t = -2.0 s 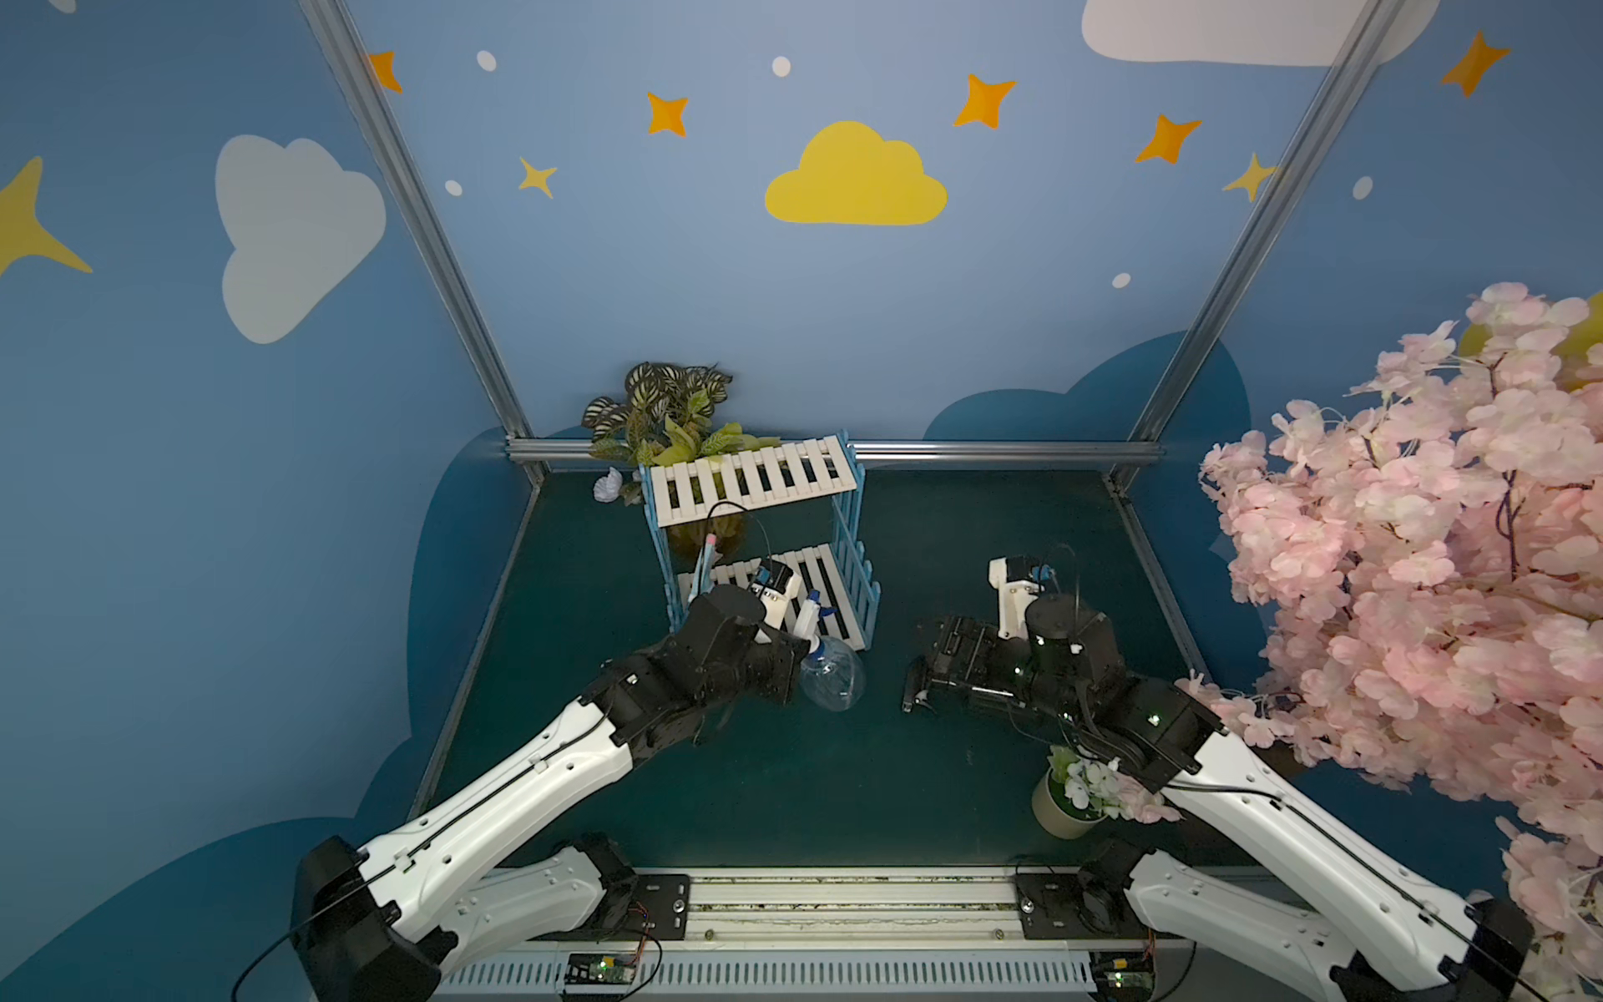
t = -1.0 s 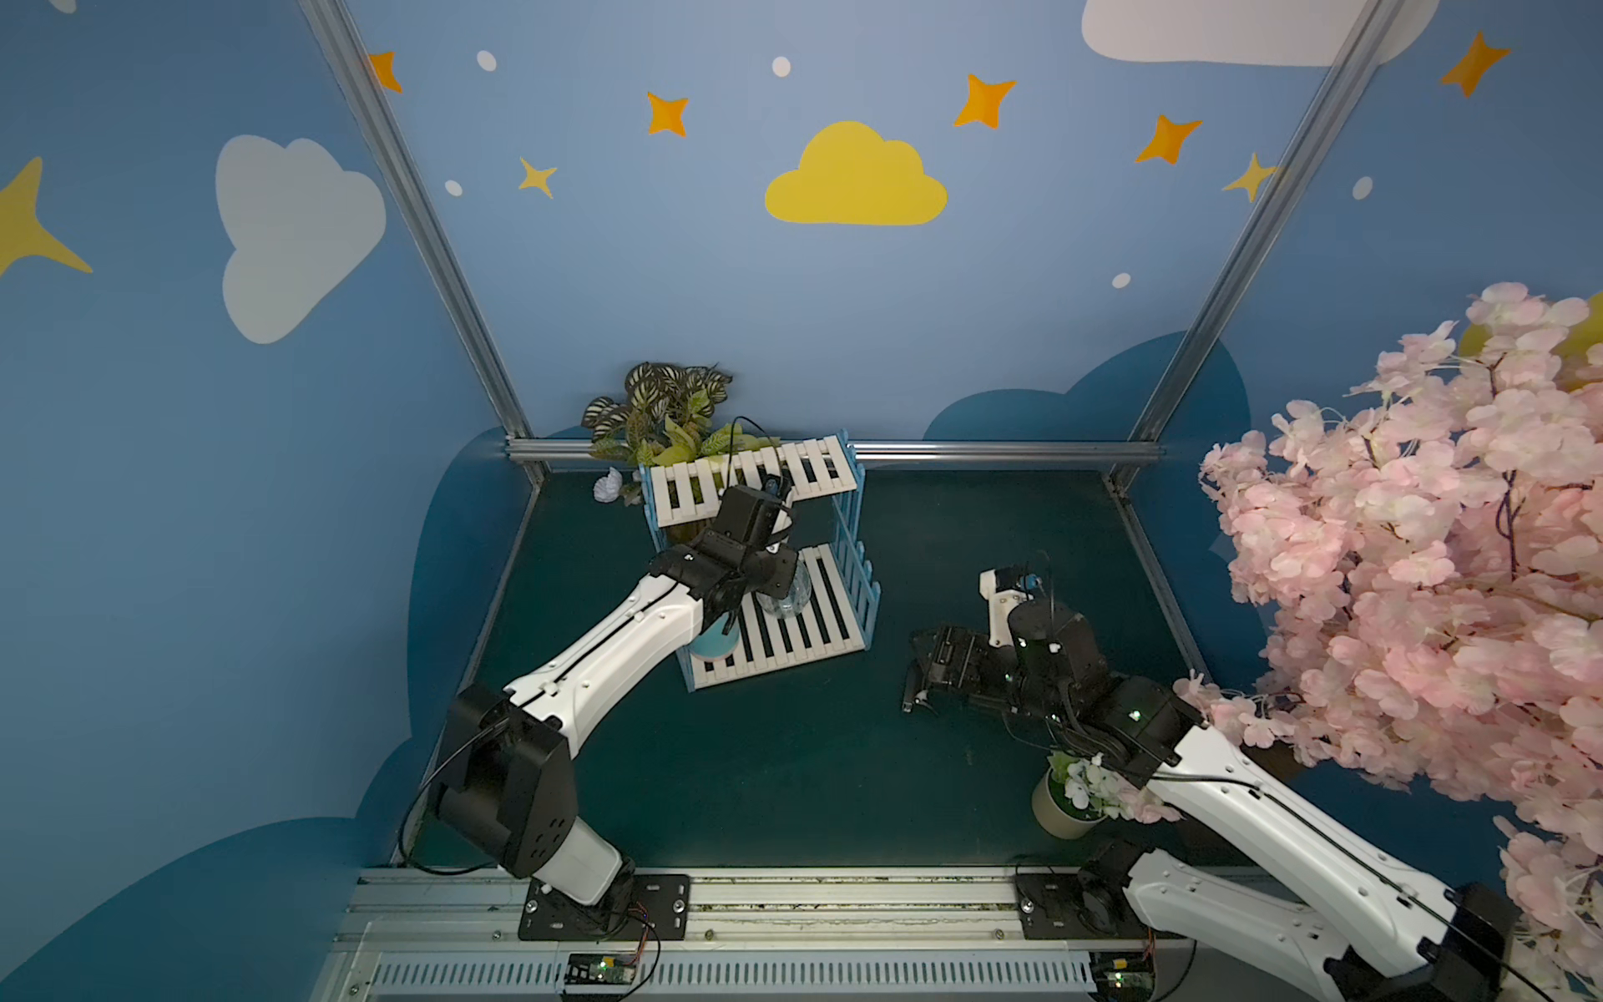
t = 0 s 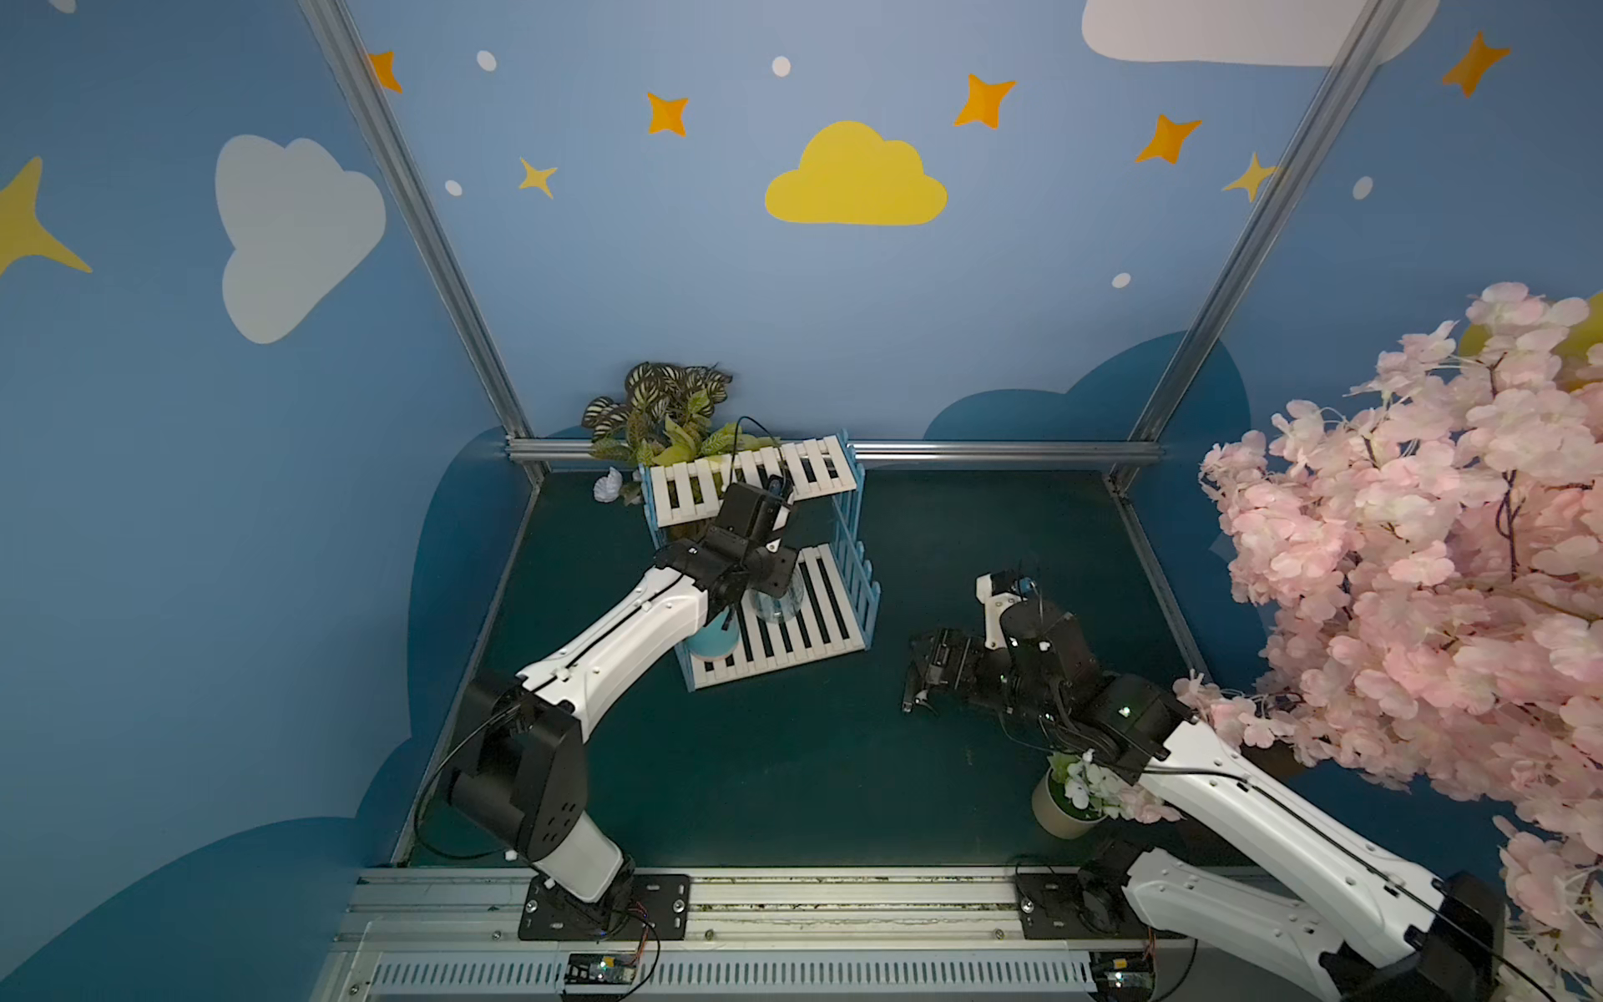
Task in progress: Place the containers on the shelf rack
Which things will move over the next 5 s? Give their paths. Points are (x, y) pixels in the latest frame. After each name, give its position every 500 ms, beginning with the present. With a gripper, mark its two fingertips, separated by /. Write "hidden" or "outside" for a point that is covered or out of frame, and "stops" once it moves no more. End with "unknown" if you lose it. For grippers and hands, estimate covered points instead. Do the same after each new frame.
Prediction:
smoky black spray bottle: (947, 681) (947, 681) (947, 686) (934, 699) (922, 711) (909, 724) (900, 746) (892, 766) (890, 769) (853, 714) (831, 642)
left gripper: (766, 589)/(797, 571) (772, 611)/(794, 569) (769, 669)/(794, 634) (771, 696)/(801, 663) (772, 724)/(807, 692) (774, 751)/(814, 721) (805, 778)/(834, 740) (832, 798)/(851, 756) (842, 786)/(857, 759) (825, 724)/(836, 701) (817, 646)/(838, 625)
right gripper: (912, 641)/(917, 679) (914, 671)/(922, 709) (917, 689)/(932, 726) (909, 698)/(928, 735) (902, 707)/(923, 743) (894, 716)/(919, 751) (887, 739)/(911, 777) (881, 758)/(904, 799) (881, 760)/(901, 800) (914, 721)/(937, 763) (930, 692)/(956, 736)

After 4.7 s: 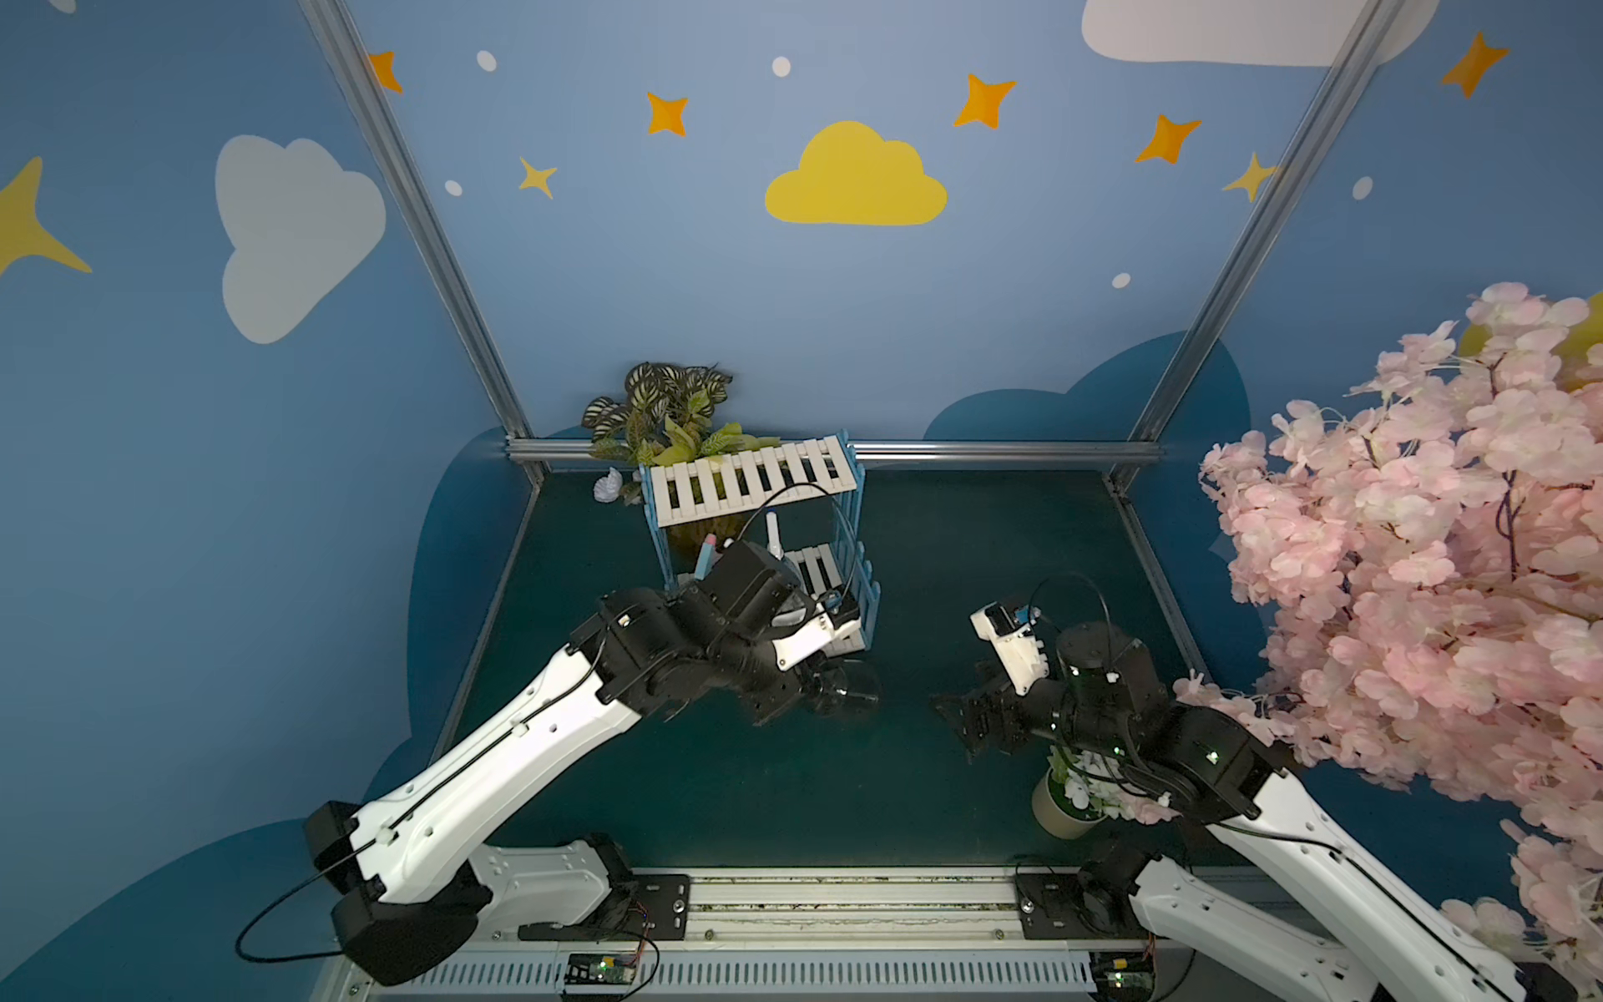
smoky black spray bottle: (834, 684) (829, 614) (824, 599) (823, 591) stops
left gripper: (811, 694)/(824, 669) (822, 614)/(847, 596) (820, 596)/(847, 584) (821, 584)/(848, 574) (823, 578)/(851, 570) (824, 576)/(853, 569) (820, 572)/(862, 567) (803, 607)/(836, 576) (683, 628)/(695, 585) (644, 659)/(641, 619) (679, 679)/(679, 649)
right gripper: (934, 701)/(962, 746) (927, 686)/(952, 729) (930, 688)/(954, 733) (933, 690)/(954, 735) (934, 691)/(954, 736) (934, 691)/(954, 736) (940, 687)/(960, 734) (974, 652)/(976, 692) (1046, 606)/(1031, 639) (1074, 601)/(1059, 634) (1057, 621)/(1045, 656)

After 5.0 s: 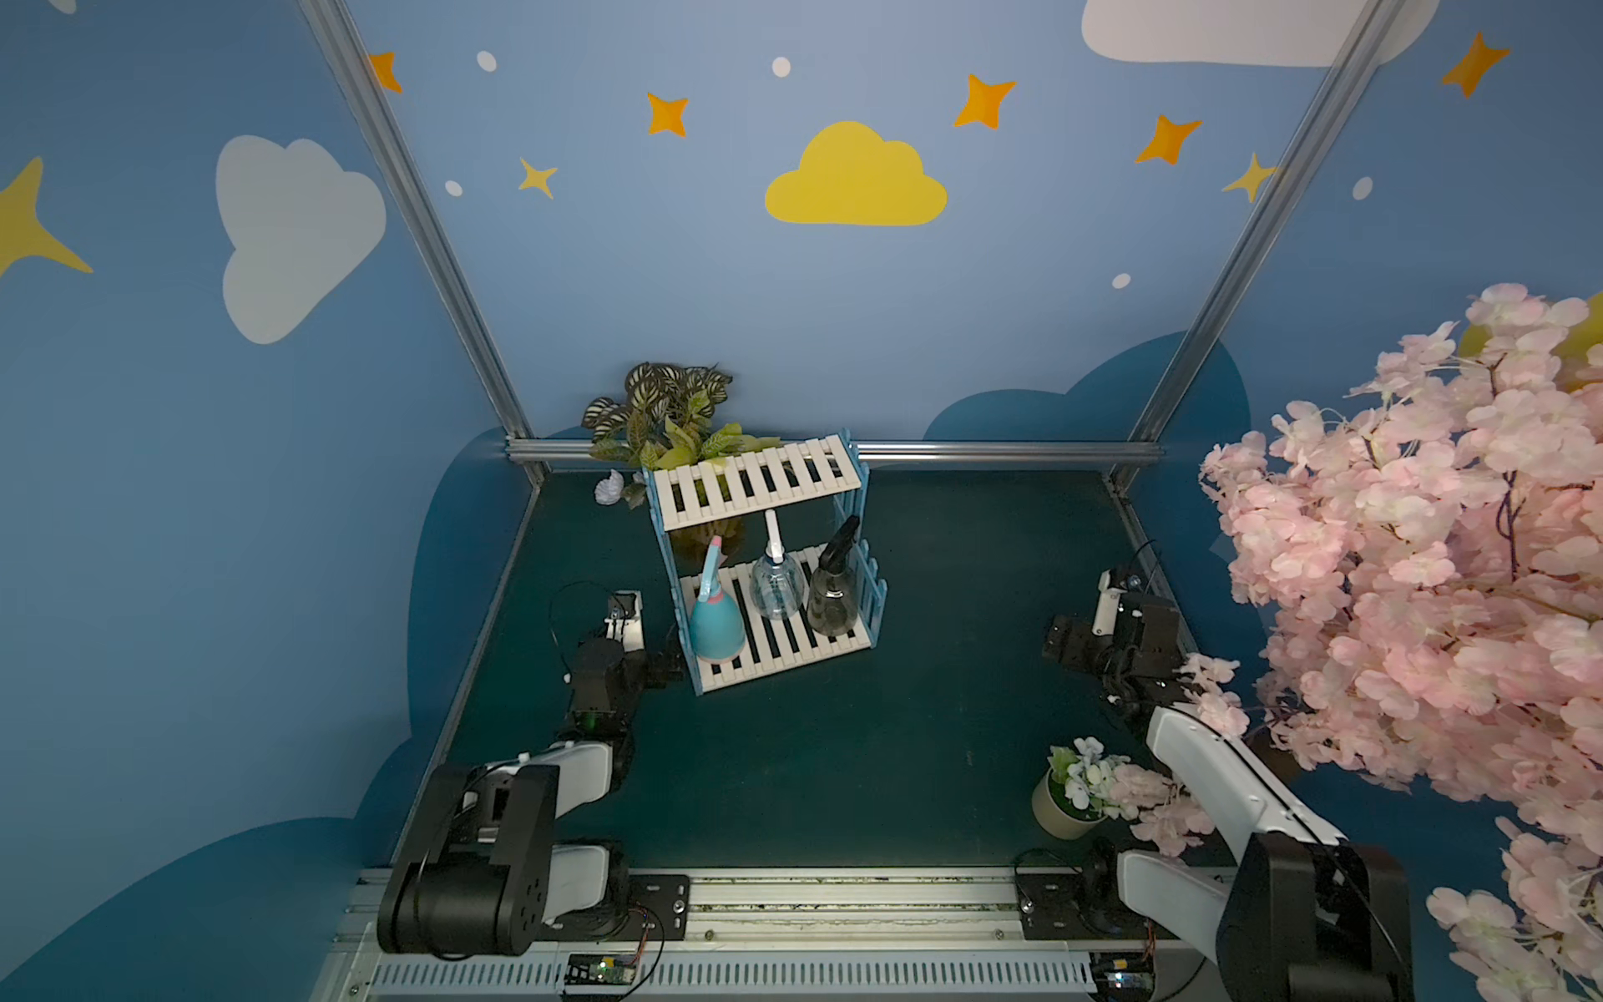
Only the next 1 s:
left gripper: (679, 679)/(679, 649) (699, 656)/(696, 631) (701, 655)/(698, 624)
right gripper: (1057, 621)/(1045, 656) (1034, 629)/(1029, 661) (1020, 623)/(1019, 656)

